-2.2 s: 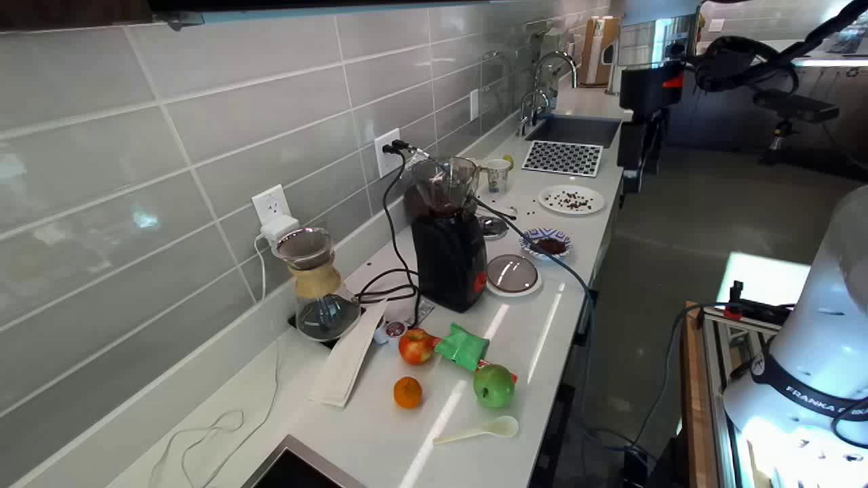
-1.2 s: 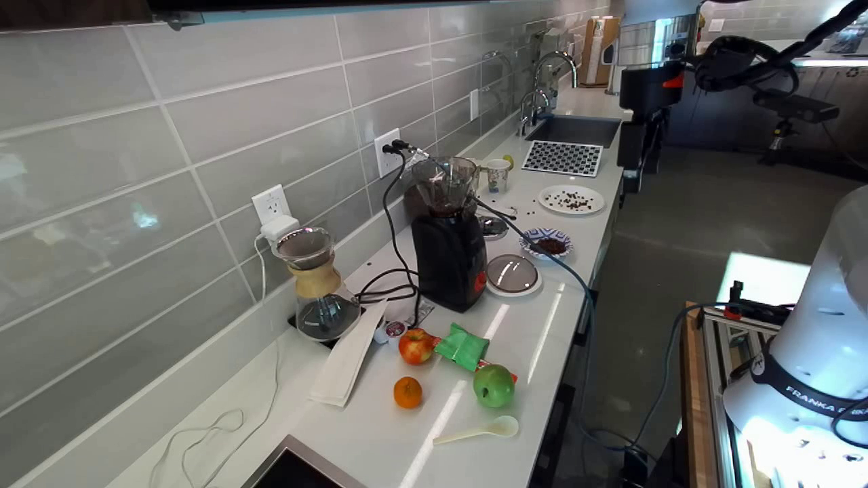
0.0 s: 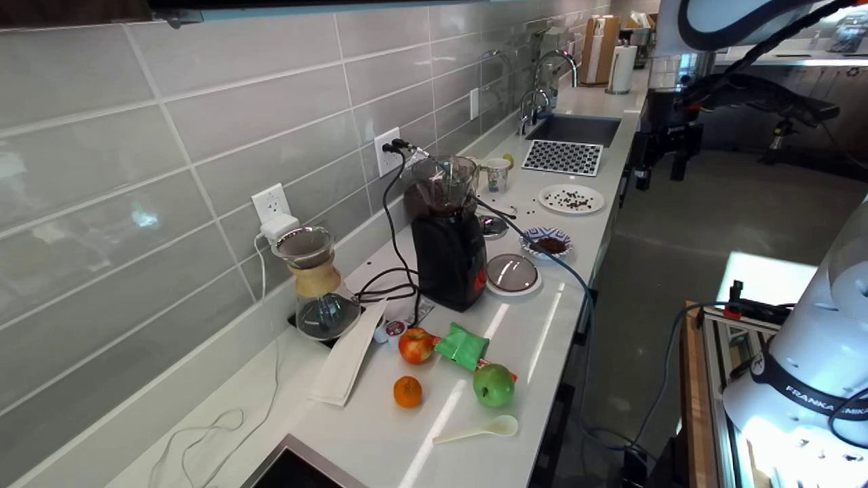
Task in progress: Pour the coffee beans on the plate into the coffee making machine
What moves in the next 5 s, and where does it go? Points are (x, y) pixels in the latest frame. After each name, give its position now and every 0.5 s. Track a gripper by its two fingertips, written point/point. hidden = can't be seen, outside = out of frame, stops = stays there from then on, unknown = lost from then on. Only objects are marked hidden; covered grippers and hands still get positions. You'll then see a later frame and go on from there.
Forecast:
gripper: (674, 180)/(643, 190) (667, 187)/(636, 191) (663, 190)/(632, 193) (663, 189)/(632, 193) (657, 177)/(631, 184) (633, 175)/(620, 186) (633, 174)/(619, 185) (621, 180)/(613, 190) (610, 192)/(609, 202) (590, 200)/(588, 209) (571, 205)/(569, 216)

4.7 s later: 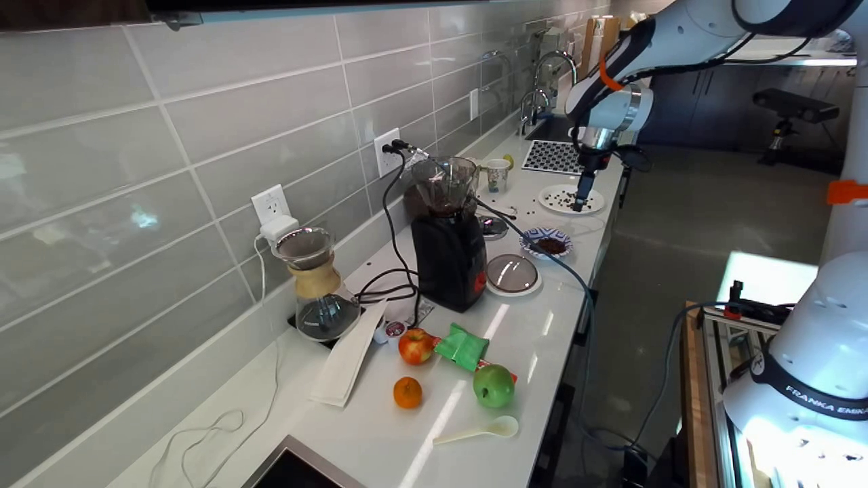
blue and white patterned bowl: (547, 245) (547, 245) (547, 245) (546, 245) (544, 244) (542, 244) (541, 244) (545, 239) (556, 228) (564, 211) (553, 192)
pile of coffee beans: (548, 247) (548, 247) (548, 247) (547, 246) (545, 245) (544, 246) (542, 246) (546, 243) (556, 232) (564, 215) (554, 195)
gripper: (580, 201)/(578, 211) (567, 212)/(564, 223) (564, 219)/(560, 230) (552, 229)/(550, 236) (546, 234)/(546, 235) (545, 234)/(545, 235) (541, 232)/(541, 233) (549, 229)/(549, 229) (560, 217)/(560, 218) (568, 203)/(568, 203) (558, 186)/(558, 186)

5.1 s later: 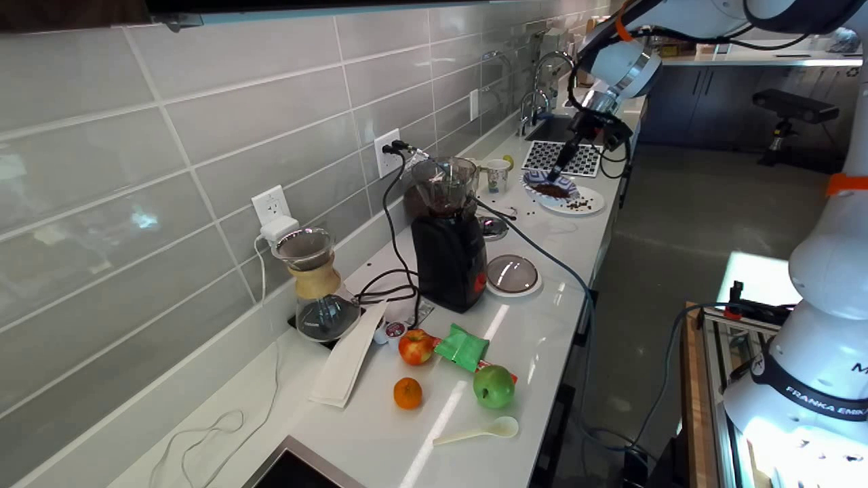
blue and white patterned bowl: (549, 187) (533, 173) (523, 165) (523, 164) (523, 160) (521, 155) (520, 147) (505, 138) (493, 131) (486, 132) (469, 133)
pile of coffee beans: (551, 190) (534, 176) (524, 168) (525, 165) (524, 160) (523, 157) (522, 151) (509, 142) (497, 137) (490, 138) (473, 139)
gripper: (551, 182)/(552, 182) (533, 169)/(534, 168) (526, 162)/(526, 161) (527, 162)/(527, 161) (524, 157)/(524, 157) (518, 153)/(519, 153) (516, 139)/(517, 139) (501, 133)/(502, 133) (489, 125)/(490, 125) (487, 126)/(488, 126) (467, 124)/(467, 124)

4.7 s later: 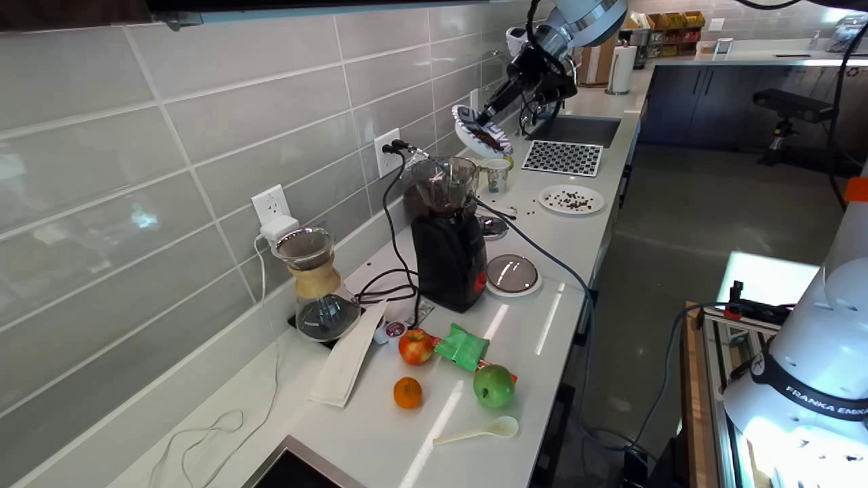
blue and white patterned bowl: (481, 133) (458, 133) (437, 133) (429, 133) (428, 137) (427, 135) (427, 131) stops
pile of coffee beans: (486, 138) (462, 140) (439, 141) (432, 143) stops
gripper: (480, 126)/(481, 126) (458, 126)/(458, 126) (445, 126)/(445, 126) (437, 128)/(437, 128) (434, 129)/(434, 129) (432, 129)/(432, 129) (431, 124)/(432, 124) stops

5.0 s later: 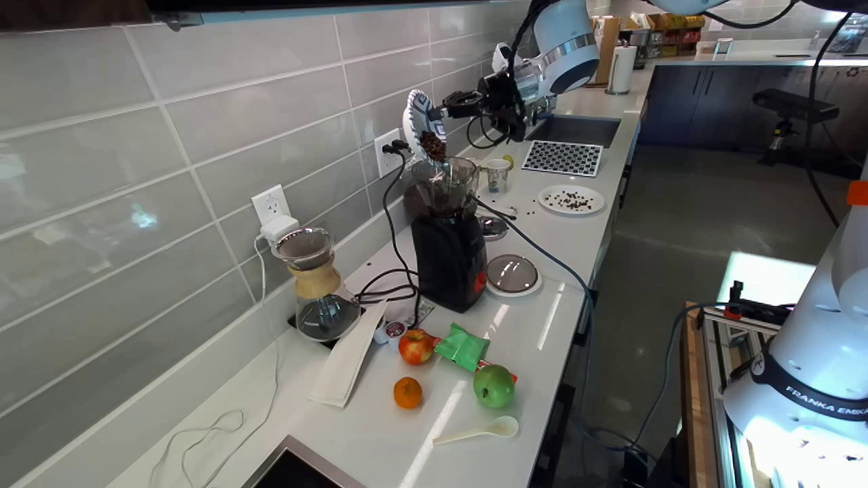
pile of coffee beans: (433, 146) (434, 148) (435, 159) (437, 171) (440, 186) (441, 195) stops
gripper: (429, 118)/(429, 119) (429, 116)/(430, 117) (430, 117)/(430, 118) (431, 116)/(431, 117) (434, 112)/(434, 113) (439, 103)/(440, 104) stops

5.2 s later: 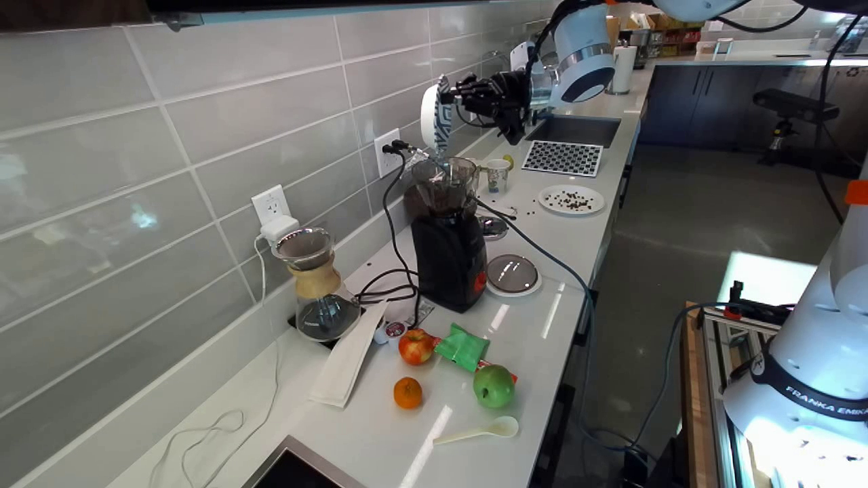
blue and white patterned bowl: (437, 115) (440, 91) (442, 79) (454, 92) (476, 112) (507, 129) (538, 145) (549, 168) (550, 186) (546, 200) (541, 214)
gripper: (440, 100)/(441, 101) (444, 81)/(445, 82) (449, 77)/(450, 78) (461, 95)/(462, 95) (487, 115)/(487, 114) (520, 127)/(520, 127) (553, 145)/(553, 145) (570, 165)/(569, 165) (565, 181)/(565, 181) (557, 199)/(557, 199) (552, 209)/(551, 209)

